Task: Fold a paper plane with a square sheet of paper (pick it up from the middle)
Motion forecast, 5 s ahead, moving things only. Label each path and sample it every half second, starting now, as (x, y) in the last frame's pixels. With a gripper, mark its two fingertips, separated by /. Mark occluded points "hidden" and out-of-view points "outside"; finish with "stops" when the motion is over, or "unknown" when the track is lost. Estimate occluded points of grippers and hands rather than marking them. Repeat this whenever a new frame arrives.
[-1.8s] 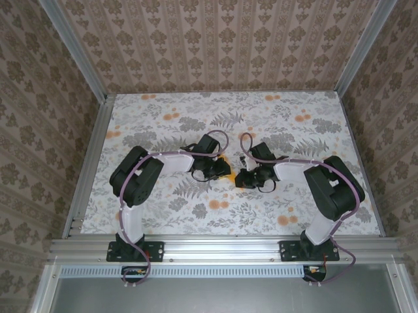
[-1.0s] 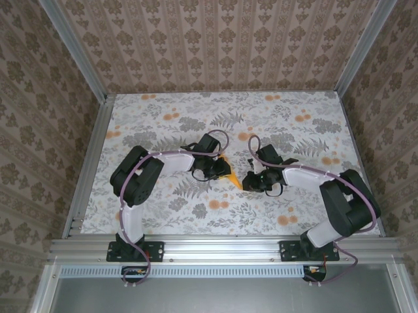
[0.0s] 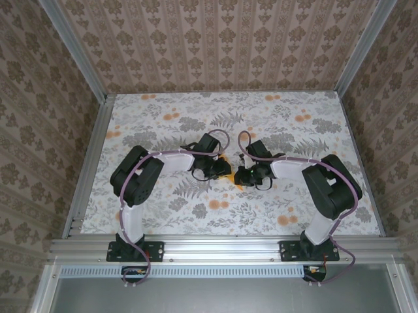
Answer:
robot's left gripper: (226, 175)/(229, 174) (221, 160)/(226, 159) (222, 165)/(226, 164) (218, 166)/(223, 165) (217, 166)/(221, 166) (209, 162)/(213, 161) (203, 157)/(207, 156) (188, 153)/(194, 151) (184, 167)/(199, 163) (214, 170)/(229, 166) (218, 170)/(226, 167)
robot's right gripper: (235, 183)/(237, 183) (235, 183)/(237, 183) (235, 183)/(237, 183) (235, 183)/(236, 183) (234, 183)/(235, 183) (234, 183)/(236, 183) (234, 183)/(236, 183) (233, 182)/(237, 182) (233, 169)/(243, 170) (248, 164)/(264, 168) (253, 160)/(270, 165)

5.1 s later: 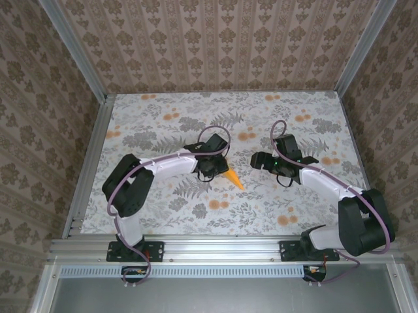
orange paper plane: (225, 168) (230, 168) (231, 166) (226, 170) (220, 172) (218, 173) (216, 174) (214, 175) stops
robot's left gripper: (218, 171)/(223, 168) (220, 169)/(220, 169) (224, 164)/(224, 164) (215, 173)/(215, 173) (206, 177)/(206, 177) (202, 178)/(202, 178) (201, 179)/(201, 179) (201, 180)/(201, 180) (202, 181)/(202, 181) (200, 180)/(202, 179) (181, 179)/(190, 174)
robot's right gripper: (254, 161)/(270, 166) (252, 162)/(267, 166) (239, 171)/(251, 172) (231, 176)/(242, 176) (229, 177)/(240, 177) (223, 178)/(234, 178) (217, 184)/(229, 184) (212, 185)/(222, 184) (213, 186)/(221, 185) (215, 186)/(221, 184) (217, 182)/(220, 181)

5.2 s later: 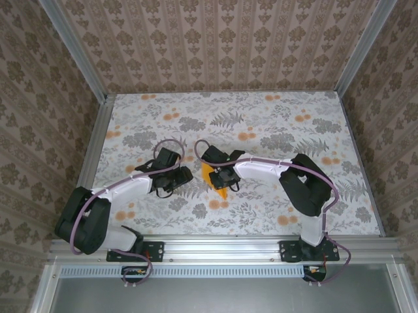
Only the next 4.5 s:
orange paper plane: (214, 178) (215, 178) (223, 159) (231, 140) stops
robot's left gripper: (177, 183)/(188, 177) (173, 187)/(187, 179) (166, 189)/(185, 180) (162, 186)/(182, 177) (161, 184)/(182, 175) (153, 173)/(174, 163) (120, 158)/(141, 146) (119, 161)/(142, 156) (119, 151)/(142, 148) (130, 150)/(152, 150)
robot's right gripper: (218, 184)/(223, 182) (218, 185)/(221, 184) (225, 171)/(226, 171) (234, 149)/(235, 149) (233, 151)/(238, 151) (234, 131)/(248, 131) (279, 128)/(305, 133) (292, 150)/(316, 156) (287, 143)/(310, 147) (284, 143)/(306, 146)

